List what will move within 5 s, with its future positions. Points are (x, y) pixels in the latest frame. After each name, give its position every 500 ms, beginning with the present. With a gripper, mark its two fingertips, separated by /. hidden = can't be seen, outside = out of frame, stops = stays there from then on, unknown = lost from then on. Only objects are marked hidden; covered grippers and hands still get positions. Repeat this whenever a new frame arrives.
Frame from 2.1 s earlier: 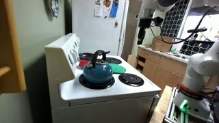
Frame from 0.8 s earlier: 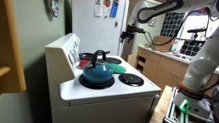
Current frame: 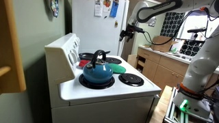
gripper: (127, 42)/(121, 41) (122, 45)/(116, 42) (120, 45)/(115, 42) (120, 45)/(114, 43) (120, 51)/(113, 51) (114, 55)/(106, 55) (114, 55)/(106, 55) (114, 55)/(107, 55) (112, 56)/(104, 56) (104, 59)/(96, 58) (101, 58)/(93, 55)

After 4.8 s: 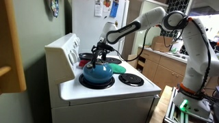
black frying pan: (91, 56) (90, 56) (90, 56) (90, 56) (90, 55) (90, 55) (91, 55) (94, 55) (96, 55) stops
gripper: (101, 58)/(93, 56) (101, 57)/(93, 54) (99, 59)/(92, 57) (96, 59)/(94, 58) (96, 58)/(95, 57) (96, 57)/(96, 57) (98, 56)/(97, 56) (101, 55)/(101, 55) (103, 55)/(103, 55) stops

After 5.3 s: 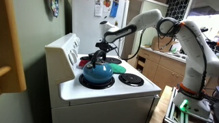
black frying pan: (99, 56) (101, 56) (102, 57) (102, 57) (102, 57) (102, 57) (102, 57) (102, 57) (103, 57) (103, 57) (105, 58)
gripper: (106, 54)/(105, 54) (109, 54)/(108, 54) (111, 57)/(109, 57) (111, 59)/(105, 59) (111, 56)/(104, 56) (109, 55)/(102, 53) (110, 54)/(105, 52) (113, 54)/(108, 51) (118, 55)/(113, 53) (118, 56)/(115, 55) (117, 56)/(115, 55)

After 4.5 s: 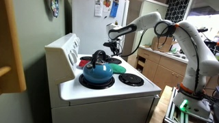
black frying pan: (103, 57) (105, 58) (106, 58) (107, 58) (109, 58) (110, 58) (111, 58) stops
gripper: (118, 56)/(115, 55) (118, 56)/(115, 55) (118, 55)/(117, 55) (119, 55)/(117, 54) (120, 55)/(119, 54) (121, 54)/(120, 54) (122, 54)/(121, 54) (123, 54)/(121, 54) (124, 54)/(122, 54) (124, 55)/(122, 54) (124, 53)/(120, 52)

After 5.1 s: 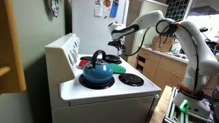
gripper: (124, 52)/(119, 50) (124, 50)/(119, 50) (122, 53)/(117, 53) (125, 53)/(119, 55) (123, 55)/(117, 58) (122, 57)/(116, 60) (118, 59)/(111, 62) (115, 61)/(107, 63) (114, 63)/(106, 64) (114, 64)/(107, 65) (112, 65)/(109, 66)

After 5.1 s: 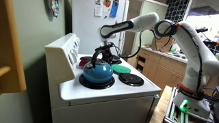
gripper: (111, 66)/(110, 66) (111, 66)/(111, 66) (113, 59)/(109, 60) (117, 59)/(111, 59) (117, 59)/(110, 60) (119, 60)/(112, 61) (121, 61)/(115, 63) (121, 62)/(115, 63) (121, 62)/(114, 64) stops

